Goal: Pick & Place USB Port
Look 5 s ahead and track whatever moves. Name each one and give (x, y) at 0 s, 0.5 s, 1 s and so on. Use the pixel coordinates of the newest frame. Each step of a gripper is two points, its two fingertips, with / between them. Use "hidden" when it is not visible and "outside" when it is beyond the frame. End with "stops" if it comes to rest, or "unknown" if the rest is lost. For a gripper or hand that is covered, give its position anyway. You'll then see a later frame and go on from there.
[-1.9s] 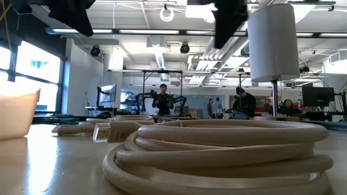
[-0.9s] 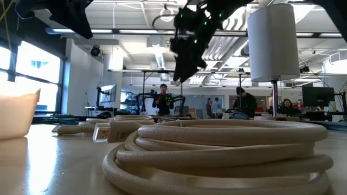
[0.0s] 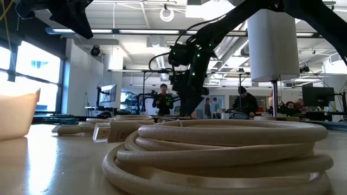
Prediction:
gray coiled USB cable: (177, 121) (177, 121) (173, 119) (213, 51) hidden hidden hidden hidden hidden hidden hidden
robot's left gripper: (92, 38)/(91, 38) (92, 38)/(91, 38) (92, 38)/(91, 38) (86, 53)/(85, 54) (95, 45)/(94, 45) (102, 37)/(101, 38) (89, 32)/(87, 32) (91, 33)/(90, 33) (114, 17)/(113, 17) (115, 35)/(113, 36) (118, 52)/(113, 51)
robot's right gripper: (183, 116)/(189, 115) (190, 130)/(195, 129) (191, 125)/(191, 125) (222, 59)/(222, 59) outside outside outside outside outside (326, 49)/(320, 51) (292, 58)/(286, 59)

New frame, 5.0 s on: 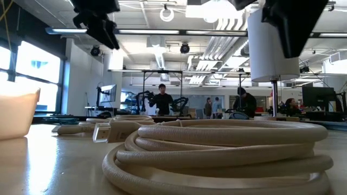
beige coiled USB cable: (133, 119) (133, 119) (133, 119) (133, 119) (133, 119) (133, 119) (133, 119) (133, 117) (133, 117) (134, 113) (133, 84)
robot's left gripper: (118, 49)/(113, 49) (119, 84)/(115, 82) (122, 96)/(119, 95) (130, 104)/(127, 103) (130, 108)/(126, 106) (129, 115)/(126, 112) (131, 116)/(127, 115) (132, 122)/(129, 122) (129, 122)/(129, 122) (132, 113)/(131, 113) (132, 81)/(132, 81)
robot's right gripper: (295, 57)/(289, 58) (258, 69)/(255, 68) (245, 74)/(244, 72) (243, 74)/(242, 72) (243, 74)/(242, 72) (242, 74)/(241, 73) (240, 74)/(239, 73) (239, 73)/(238, 72) (240, 72)/(238, 70) stops

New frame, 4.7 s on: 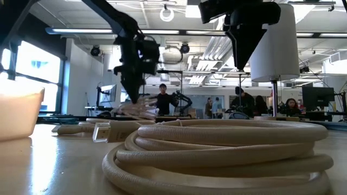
beige coiled USB cable: (135, 109) (131, 62) (118, 24) (47, 22) (11, 12) (6, 24) (7, 69) hidden hidden hidden hidden
robot's left gripper: (134, 102)/(134, 102) (129, 54)/(129, 54) outside outside outside outside outside outside outside (66, 43)/(23, 35) (87, 37)/(67, 32)
robot's right gripper: (241, 69)/(238, 68) (240, 69)/(238, 67) (244, 66)/(241, 64) (255, 61)/(250, 59) (254, 60)/(250, 59) (251, 60)/(248, 59) (251, 59)/(248, 59) (251, 59)/(247, 59) (253, 59)/(250, 59) (260, 56)/(257, 58) (266, 53)/(262, 54)

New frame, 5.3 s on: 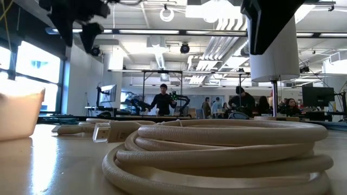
dark teal coiled USB cable: (60, 120) (60, 120) (60, 120) (60, 120) (60, 120) (60, 120) (60, 120) (61, 120) (71, 115) (103, 84) (130, 46)
robot's left gripper: (88, 54)/(70, 47) (77, 78)/(61, 72) (73, 96)/(57, 91) (74, 109)/(59, 105) (71, 113)/(56, 109) (68, 120)/(53, 115) (69, 125)/(54, 121) (63, 129)/(59, 128) (68, 124)/(67, 124) (112, 79)/(111, 78) (137, 30)/(137, 30)
robot's right gripper: (257, 55)/(253, 55) (237, 62)/(234, 61) (222, 68)/(221, 66) (210, 71)/(209, 69) (210, 72)/(210, 70) (210, 72)/(210, 70) (210, 72)/(209, 70) (210, 70)/(209, 69) (214, 66)/(212, 65) (215, 64)/(213, 63) (193, 59)/(194, 56)

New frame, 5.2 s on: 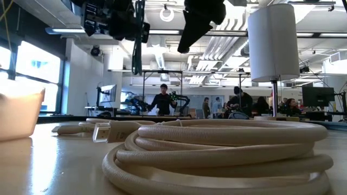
dark teal coiled USB cable: (138, 37) (137, 34) (139, 31) (147, 27) (150, 27) (155, 29) (158, 31) (218, 38) (278, 45) hidden hidden
robot's left gripper: (139, 29)/(138, 28) (134, 15)/(133, 15) (135, 12)/(133, 12) (142, 6)/(141, 6) (144, 3)/(142, 4) (155, 15)/(149, 16) (161, 14)/(146, 19) (142, 9)/(131, 16) (136, 26)/(123, 34) (134, 40)/(120, 48) (138, 38)/(125, 50)
robot's right gripper: (180, 53)/(180, 51) (167, 50)/(167, 51) (145, 35)/(149, 38) (138, 28)/(141, 34) (141, 35)/(141, 35) (146, 40)/(146, 41) (151, 44)/(151, 44) (216, 71)/(216, 71) (284, 59)/(284, 59) outside outside

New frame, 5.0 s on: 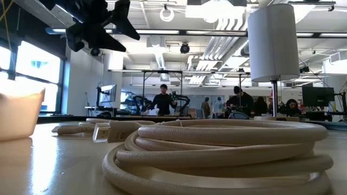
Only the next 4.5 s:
robot's left gripper: (138, 38)/(125, 50) (136, 35)/(120, 45) (133, 39)/(116, 48) (130, 43)/(113, 51) (128, 46)/(111, 53) (123, 52)/(105, 57) (124, 53)/(106, 59) stops
robot's right gripper: outside outside outside outside outside outside outside/(219, 1) (223, 50)/(213, 56) (217, 96)/(205, 94) (217, 113)/(203, 110)

